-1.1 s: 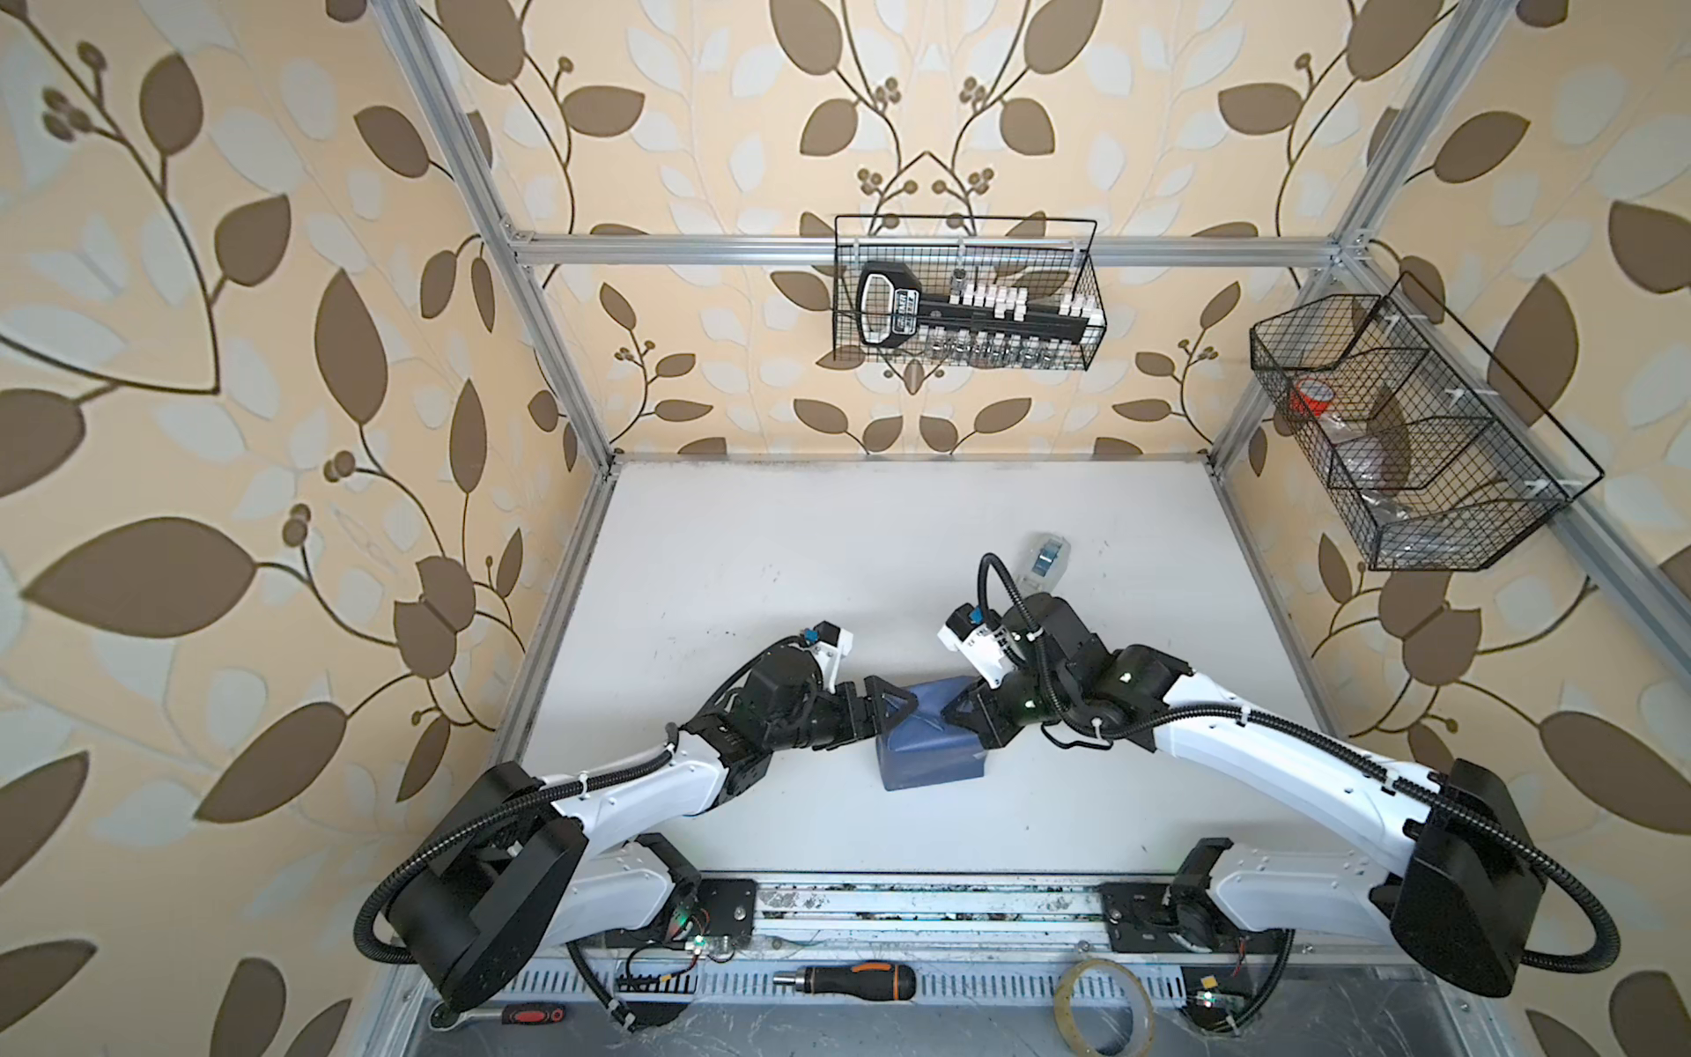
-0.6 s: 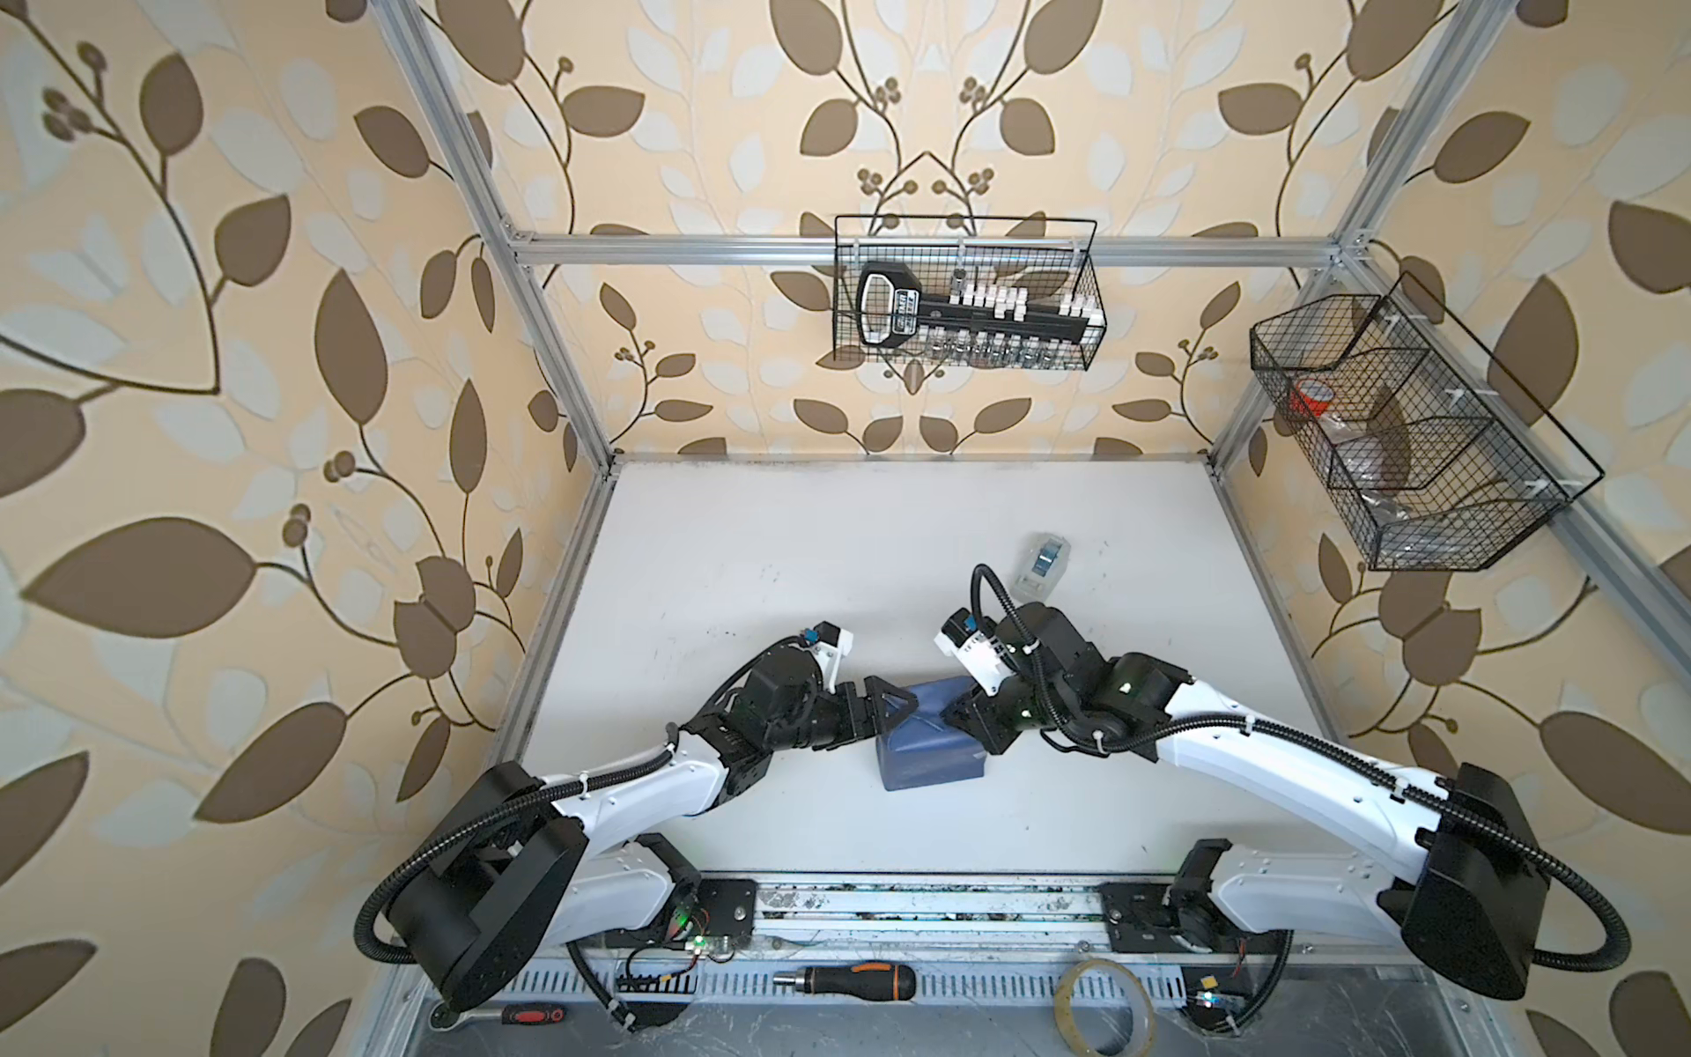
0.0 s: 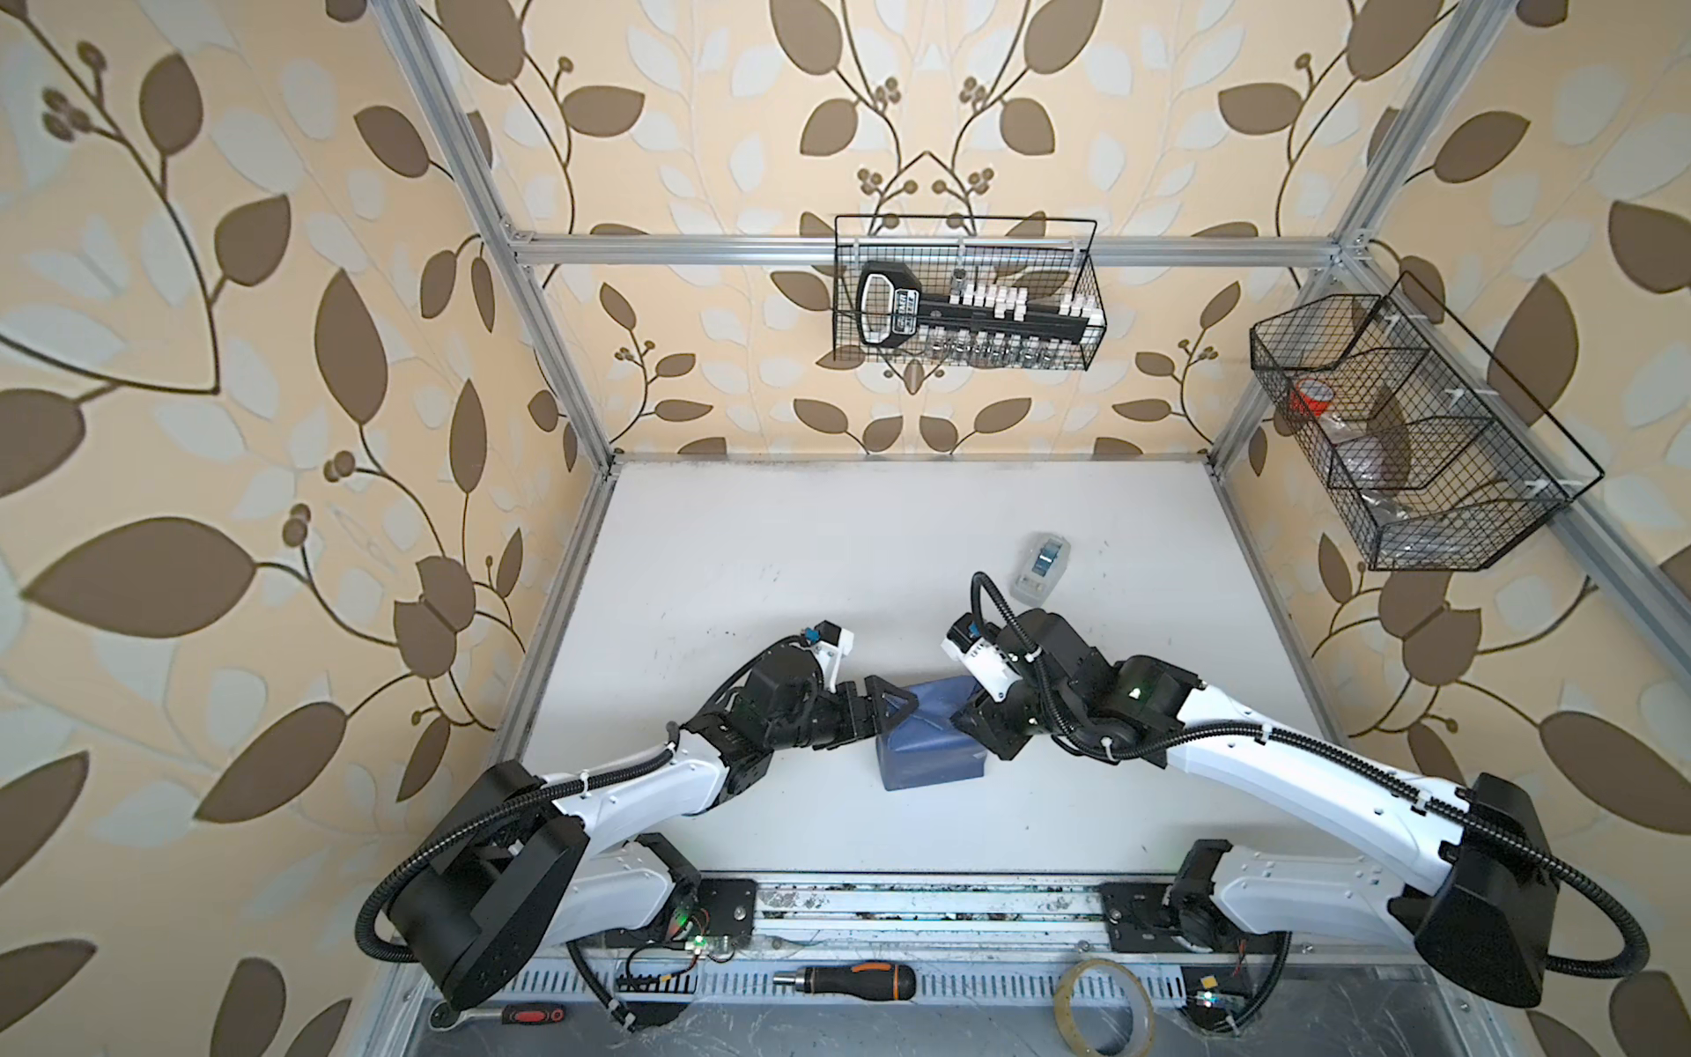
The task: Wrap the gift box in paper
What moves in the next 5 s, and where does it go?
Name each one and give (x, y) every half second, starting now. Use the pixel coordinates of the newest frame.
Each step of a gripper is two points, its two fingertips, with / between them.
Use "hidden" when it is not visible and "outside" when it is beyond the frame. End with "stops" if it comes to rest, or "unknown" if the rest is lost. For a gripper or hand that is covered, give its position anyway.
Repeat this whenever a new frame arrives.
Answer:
blue wrapped gift box: (930, 732) (933, 732) (933, 732) (933, 732) (936, 731) (936, 724) (929, 700) (905, 667) (900, 634) (914, 618) (914, 618)
left gripper: (917, 698)/(914, 708) (919, 698)/(917, 708) (919, 698)/(917, 708) (920, 697)/(917, 708) (922, 690)/(919, 701) (916, 679)/(911, 692) (886, 719)/(883, 730) (875, 690)/(872, 701) (887, 621)/(884, 632) (866, 590)/(865, 606) (758, 613)/(764, 642)
right gripper: (954, 716)/(956, 724) (954, 727)/(956, 735) (956, 709)/(959, 717) (943, 696)/(948, 704) (952, 684)/(955, 692) (980, 740)/(978, 746) (954, 703)/(956, 710) (936, 648)/(939, 657) (924, 624)/(927, 634) (971, 607)/(971, 623) (1081, 613)/(1073, 647)

